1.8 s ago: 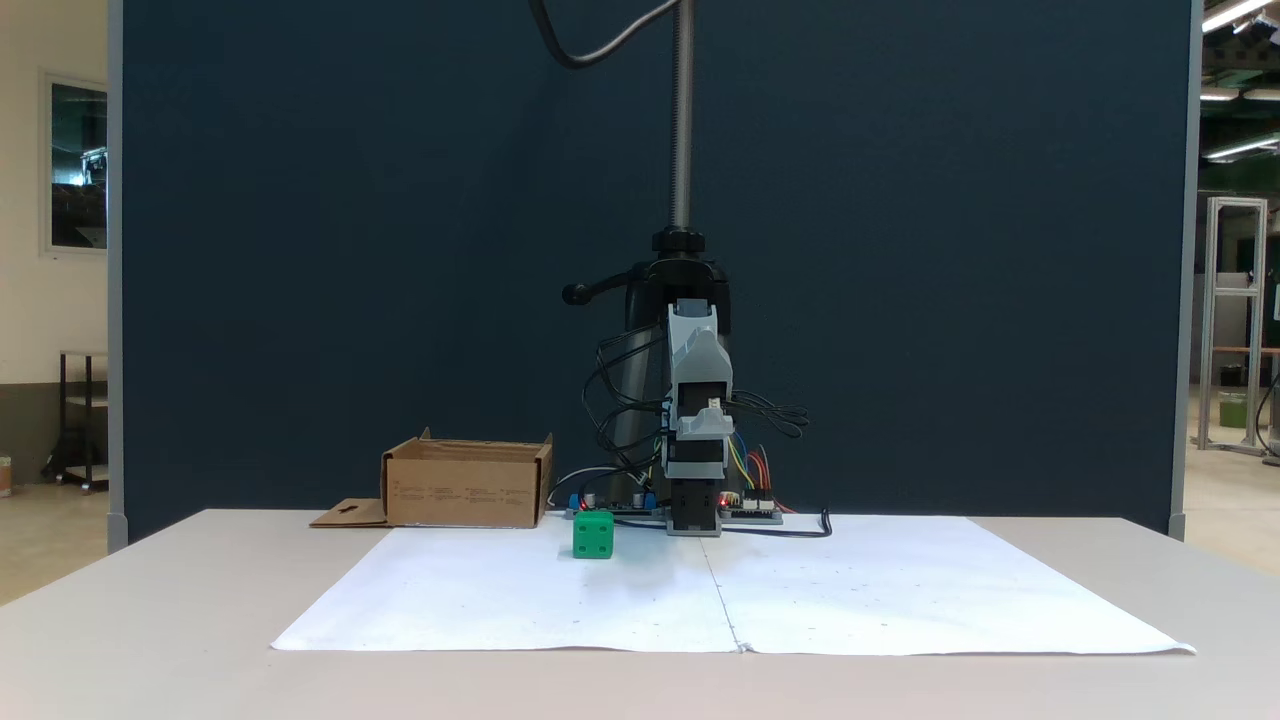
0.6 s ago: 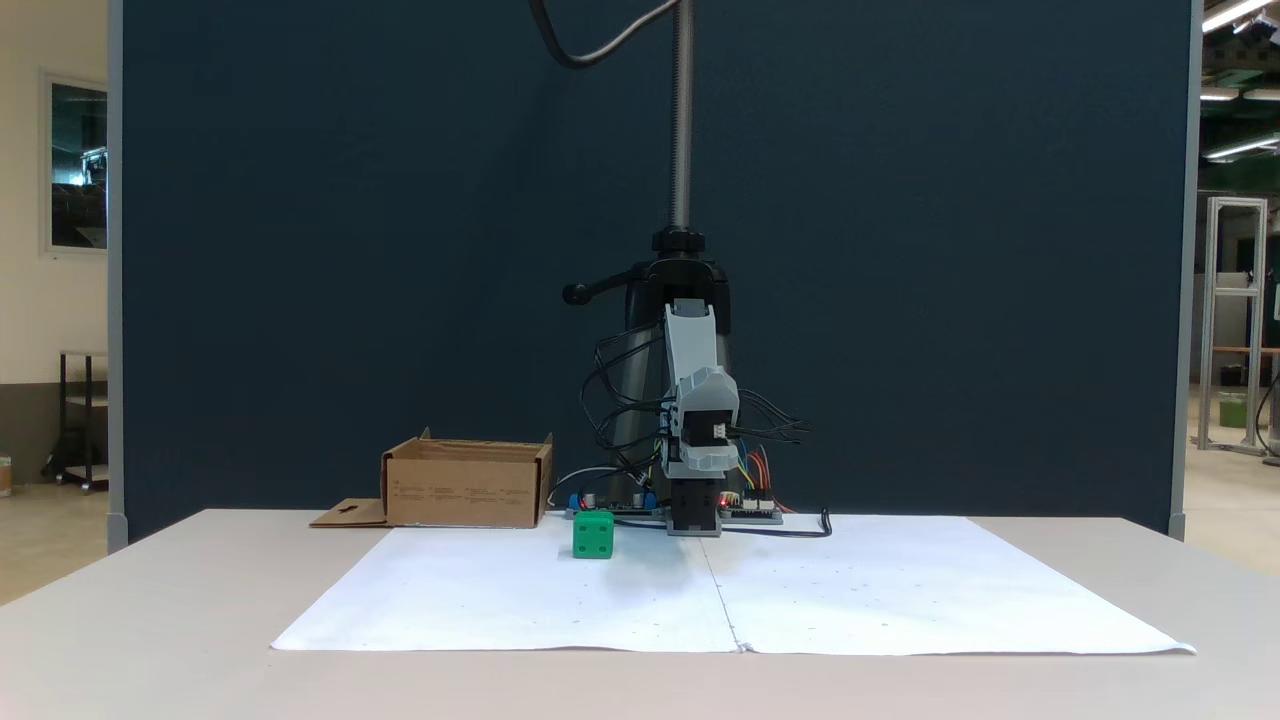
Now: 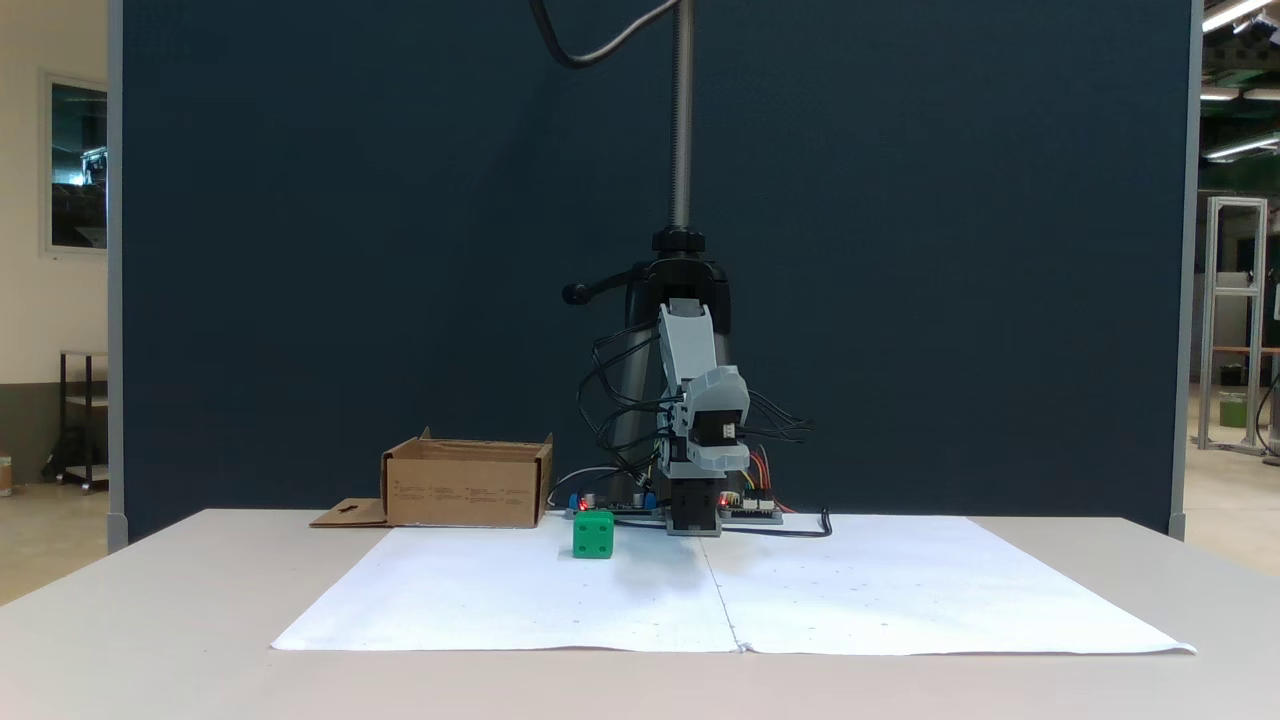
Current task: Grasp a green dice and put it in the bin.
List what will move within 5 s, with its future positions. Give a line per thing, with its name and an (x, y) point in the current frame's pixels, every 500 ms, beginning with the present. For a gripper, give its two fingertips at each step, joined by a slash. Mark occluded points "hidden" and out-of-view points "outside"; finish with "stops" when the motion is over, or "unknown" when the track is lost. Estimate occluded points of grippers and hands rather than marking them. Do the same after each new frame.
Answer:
robot gripper: (730, 372)/(728, 386) (711, 470)/(709, 476) (658, 452)/(671, 466) (615, 435)/(639, 453) (617, 447)/(631, 455) (605, 470)/(621, 471) (617, 483)/(631, 481) (614, 505)/(626, 501) (605, 513)/(617, 512) (598, 520)/(609, 521) (596, 538)/(607, 533)

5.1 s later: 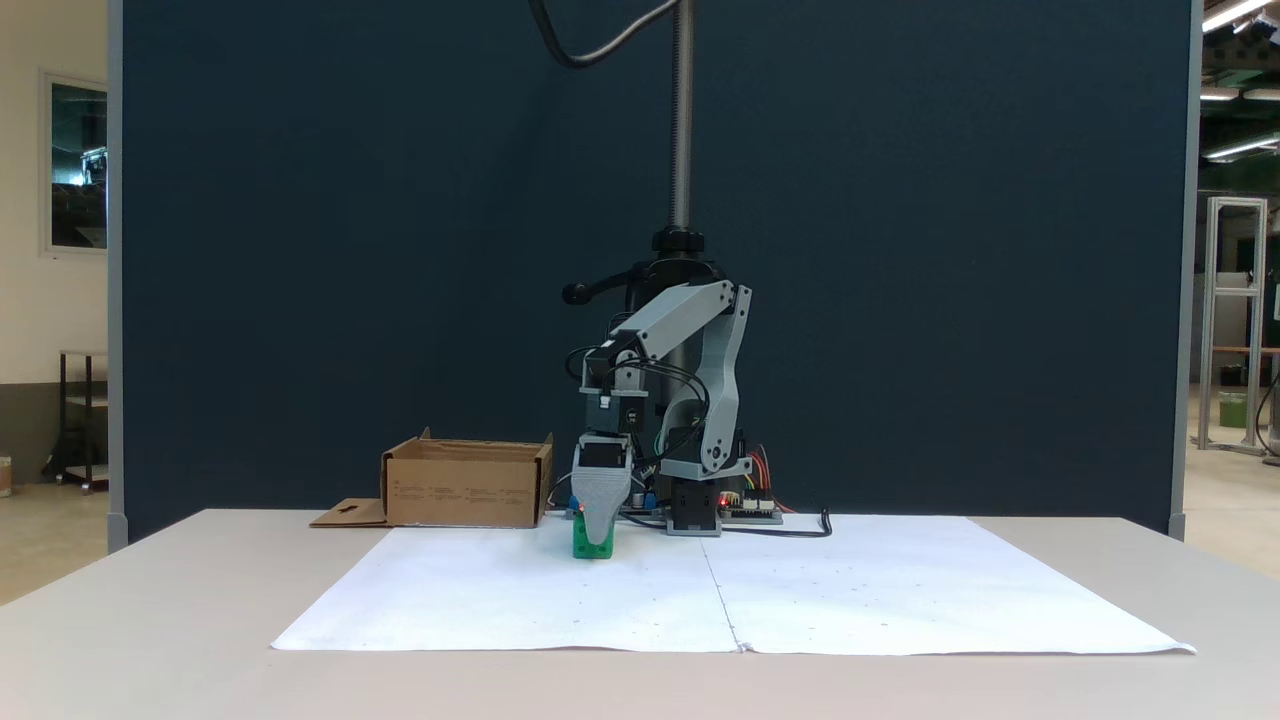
green dice: (592, 534) (592, 534) (592, 534) (593, 533) (594, 532) (528, 434) (456, 368) (461, 391) hidden hidden hidden
robot gripper: (596, 542)/(606, 536) (584, 550)/(600, 542) (584, 552)/(598, 542) (584, 554)/(598, 544) (584, 556)/(598, 546) (496, 436)/(534, 458) (420, 362)/(462, 396) (433, 394)/(477, 416) (428, 405)/(482, 430) (391, 364)/(445, 410) (418, 292)/(458, 366)

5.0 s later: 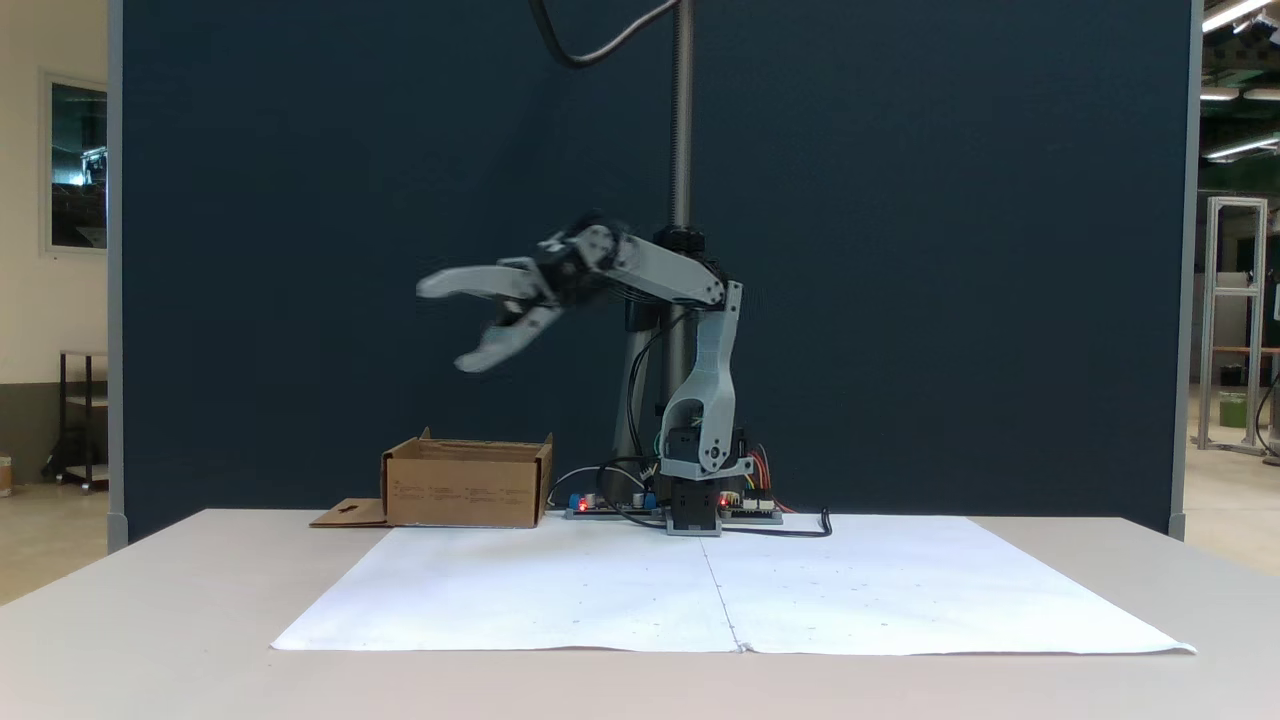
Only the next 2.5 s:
robot gripper: (418, 292)/(458, 366) (666, 270)/(670, 362) (706, 424)/(702, 496) (701, 558)/(699, 554) (704, 504)/(702, 522) (706, 416)/(704, 484)

